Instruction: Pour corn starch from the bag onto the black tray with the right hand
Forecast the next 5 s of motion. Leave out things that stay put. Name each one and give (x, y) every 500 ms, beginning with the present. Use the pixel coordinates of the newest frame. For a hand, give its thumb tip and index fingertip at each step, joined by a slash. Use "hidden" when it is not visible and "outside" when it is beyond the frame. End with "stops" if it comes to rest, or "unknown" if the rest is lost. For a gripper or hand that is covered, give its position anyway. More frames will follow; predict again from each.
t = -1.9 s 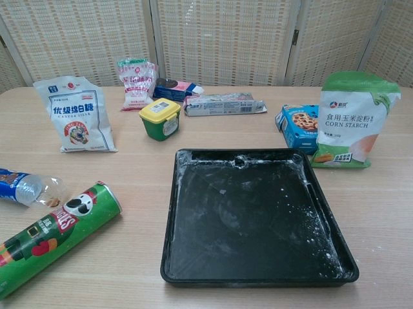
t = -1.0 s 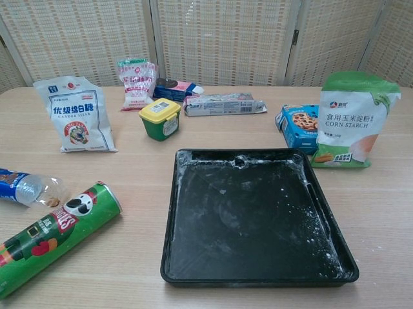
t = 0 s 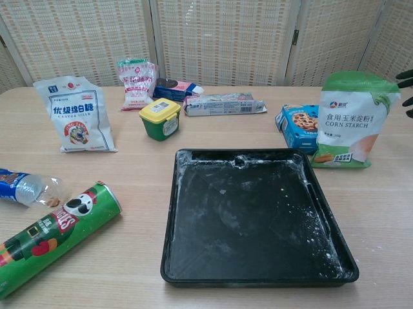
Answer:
green and white corn starch bag: (352, 120) (344, 124) (341, 133) (315, 175) (313, 175) (312, 175) (312, 175) (312, 175) (315, 179) (320, 172) (311, 155)
right robot hand: (403, 105)/(396, 77) (367, 120)/(374, 86) (368, 129)/(374, 98) (370, 166)/(347, 115) (378, 173)/(338, 113) (373, 183)/(322, 124) (354, 198)/(305, 145) (345, 202)/(300, 151) (346, 198)/(306, 158) (350, 184)/(318, 152) (345, 160)/(314, 128)

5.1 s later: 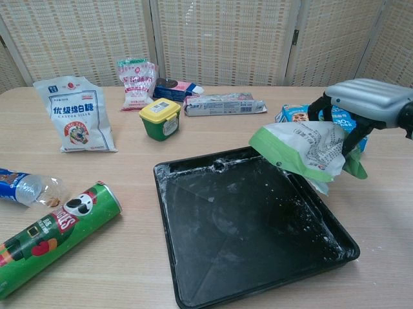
green and white corn starch bag: (308, 151) (276, 143) (265, 143) (263, 145) (264, 151) (277, 142) (287, 141) (279, 138) (309, 124) (292, 169) (296, 167)
right robot hand: (343, 154)/(312, 124) (310, 135)/(283, 111) (295, 129)/(267, 109) (291, 130)/(265, 112) (296, 145)/(276, 120) (298, 156)/(285, 122) (284, 162)/(294, 129) (274, 162)/(289, 129) (305, 146)/(328, 120) (325, 156)/(319, 152) (331, 168)/(325, 156)

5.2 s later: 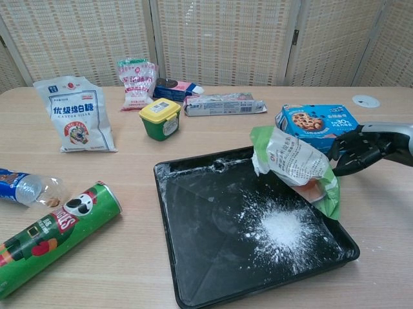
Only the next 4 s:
green and white corn starch bag: (297, 167) (296, 167) (301, 162) (301, 162) (301, 162) (306, 160) (313, 159) (317, 160) (318, 160)
right robot hand: (333, 173)/(328, 158) (333, 181)/(325, 160) (328, 169)/(325, 158) (334, 154)/(330, 144) (332, 177)/(316, 129) (328, 178)/(312, 123) (332, 174)/(315, 117) (340, 172)/(321, 113) outside

